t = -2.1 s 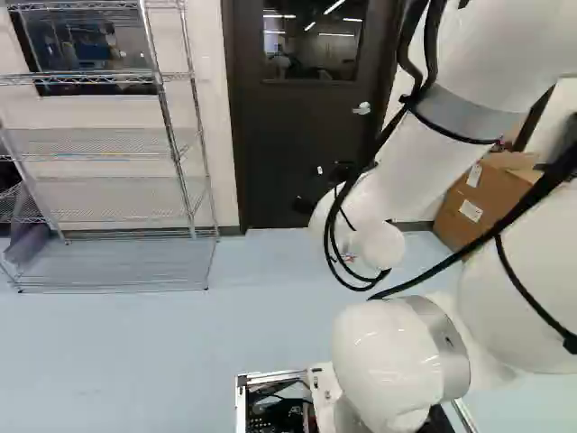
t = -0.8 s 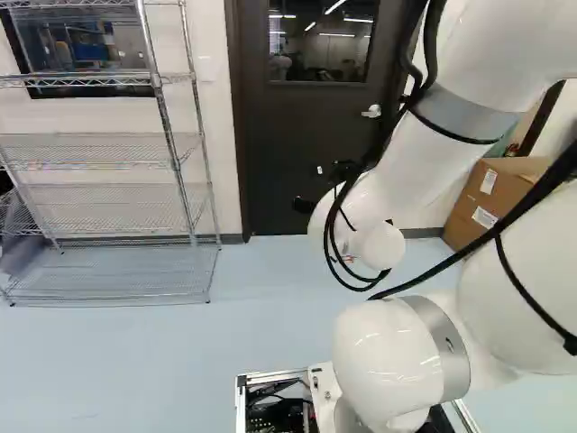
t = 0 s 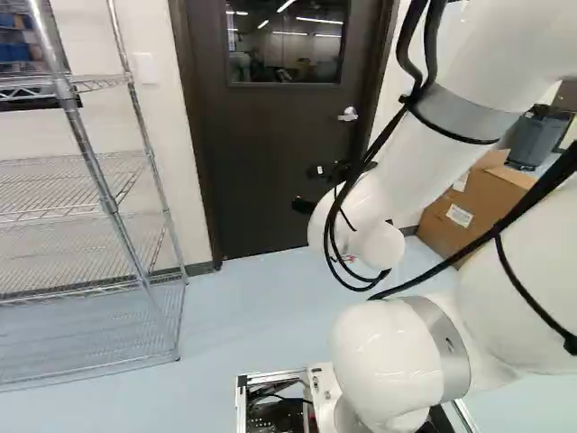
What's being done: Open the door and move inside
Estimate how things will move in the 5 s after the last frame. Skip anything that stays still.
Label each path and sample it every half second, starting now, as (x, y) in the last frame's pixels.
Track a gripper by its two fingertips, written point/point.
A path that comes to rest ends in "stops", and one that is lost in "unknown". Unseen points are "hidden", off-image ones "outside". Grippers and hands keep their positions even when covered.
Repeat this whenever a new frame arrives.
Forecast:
dark brown door with window: (282, 124) (263, 132) (253, 141) (238, 149) (219, 155) stops
robot's right gripper: (299, 196)/(338, 194) (299, 196)/(338, 194) (299, 196)/(338, 194) (299, 196)/(338, 194) (299, 196)/(338, 194) (298, 195)/(337, 194) (297, 192)/(335, 190) (299, 185)/(336, 183) (303, 171)/(340, 170) (304, 159)/(341, 156) (305, 148)/(340, 142)

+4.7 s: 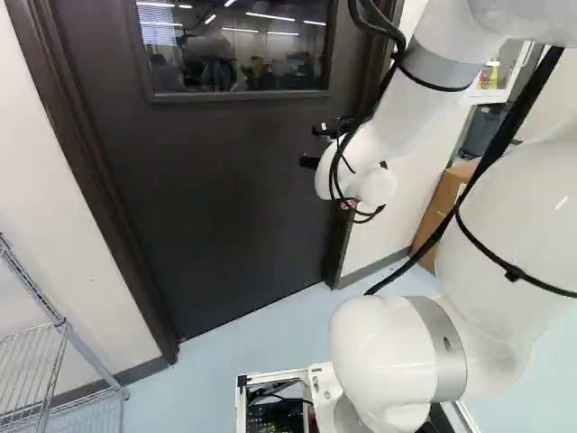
robot's right gripper: (304, 154)/(340, 151) (306, 144)/(341, 137) (306, 137)/(340, 126) (301, 131)/(334, 117) (299, 129)/(331, 115) (299, 129)/(330, 115) (298, 135)/(329, 122) (297, 144)/(327, 132) (295, 155)/(324, 142) (292, 167)/(321, 154) (291, 170)/(320, 158)

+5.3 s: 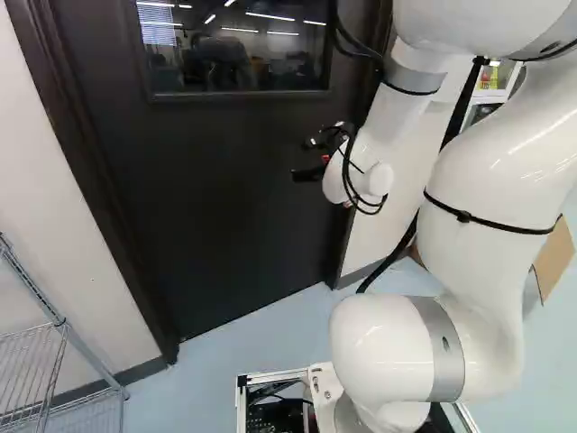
robot's right gripper: (293, 169)/(322, 157) (296, 161)/(326, 149) (297, 153)/(329, 140) (298, 142)/(330, 128) (296, 130)/(328, 116) (295, 127)/(327, 113) (295, 127)/(327, 112) (295, 135)/(326, 121) (294, 145)/(324, 132) (294, 153)/(323, 141) (295, 161)/(323, 149)

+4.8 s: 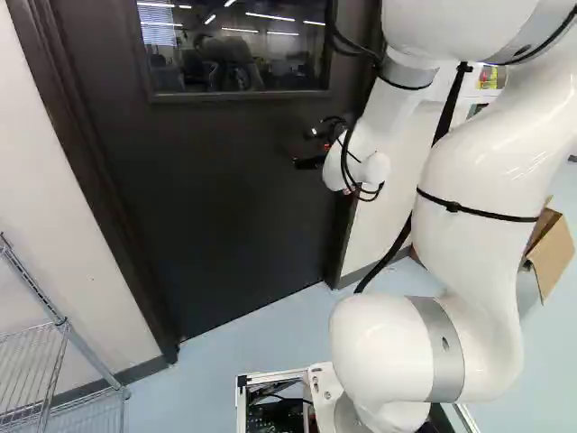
dark brown door with window: (219, 155) (217, 155) (216, 154) (216, 154) (215, 154) (211, 153) (206, 152) (199, 150) (192, 150) stops
robot's right gripper: (295, 158)/(323, 146) (295, 165)/(322, 153) (294, 171)/(321, 161) (293, 172)/(320, 161) (289, 171)/(314, 160) (280, 168)/(305, 157) (269, 166)/(292, 153) (259, 165)/(280, 151) (249, 163)/(270, 148) (247, 161)/(267, 146) (254, 163)/(275, 149)

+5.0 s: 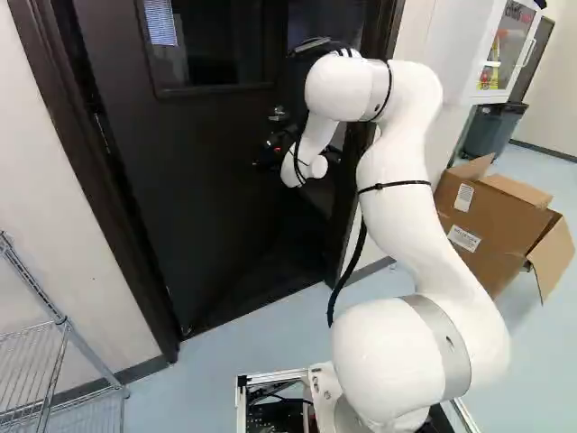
dark brown door with window: (188, 149) (188, 149) (188, 149) (188, 149) (188, 149) (188, 149) (188, 149) (194, 149) (202, 150) (206, 154) (175, 167)
robot's right gripper: (254, 163)/(275, 149) (258, 165)/(281, 152) (265, 167)/(290, 156) (275, 170)/(303, 161) (285, 173)/(315, 167) (290, 178)/(322, 173) (296, 183)/(330, 179) stops

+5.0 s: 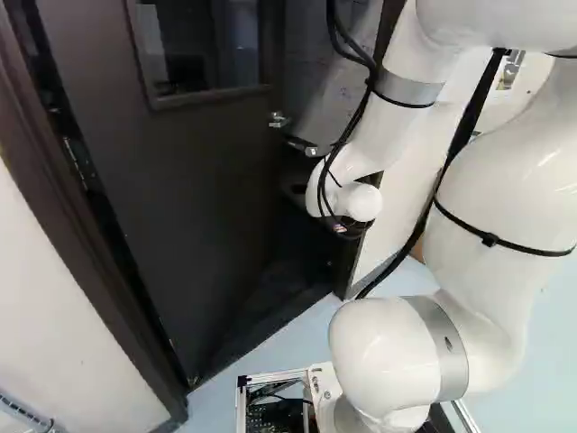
dark brown door with window: (175, 167) (144, 185) (146, 191) (146, 191) (146, 191) (146, 191) (146, 191) (146, 191) (146, 191) (146, 191) (141, 190)
robot's right gripper: (297, 183)/(332, 180) (297, 183)/(332, 180) (297, 183)/(332, 180) (297, 183)/(331, 180) (291, 182)/(325, 179) (283, 181)/(316, 177) (273, 182)/(307, 177) (262, 182)/(295, 176) (251, 182)/(284, 175) (239, 183)/(272, 175) (225, 184)/(259, 174)

